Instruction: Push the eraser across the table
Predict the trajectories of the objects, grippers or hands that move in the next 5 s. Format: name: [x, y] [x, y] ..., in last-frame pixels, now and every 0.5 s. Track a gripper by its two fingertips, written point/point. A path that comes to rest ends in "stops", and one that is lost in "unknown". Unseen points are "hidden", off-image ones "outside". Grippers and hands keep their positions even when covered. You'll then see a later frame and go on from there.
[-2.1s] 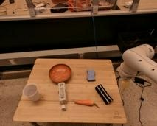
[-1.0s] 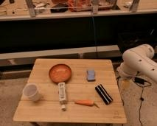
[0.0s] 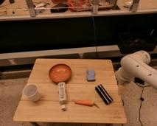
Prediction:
robot's right gripper: [119, 95]/[115, 77] [118, 98]/[115, 81] [118, 100]/[114, 83] [118, 101]/[114, 84] [117, 102]/[113, 84] [117, 102]/[113, 85] [117, 103]/[113, 85] stops

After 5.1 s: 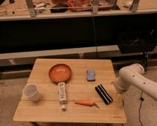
robot's right gripper: [117, 102]/[111, 86] [117, 102]/[111, 86] [116, 102]/[110, 86] [115, 99]/[110, 89] [112, 97]/[110, 91] [107, 94]/[106, 93] [105, 94]/[104, 93] [104, 94]/[104, 93] [105, 95]/[104, 93] stops

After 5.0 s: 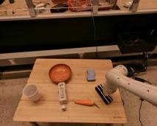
robot's right gripper: [105, 95]/[104, 94] [105, 96]/[104, 95] [105, 96]/[104, 95] [105, 97]/[105, 96] [105, 97]/[104, 96] [105, 97]/[104, 96] [105, 97]/[104, 96] [104, 97]/[103, 96] [103, 97]/[102, 96] stops

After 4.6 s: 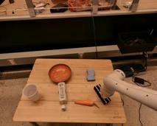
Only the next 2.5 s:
black and white striped eraser: [102, 94] [101, 95] [101, 95] [100, 95] stops
robot's right gripper: [102, 97]/[102, 96] [101, 98]/[101, 97] [101, 98]/[100, 97] [100, 98]/[99, 97] stops

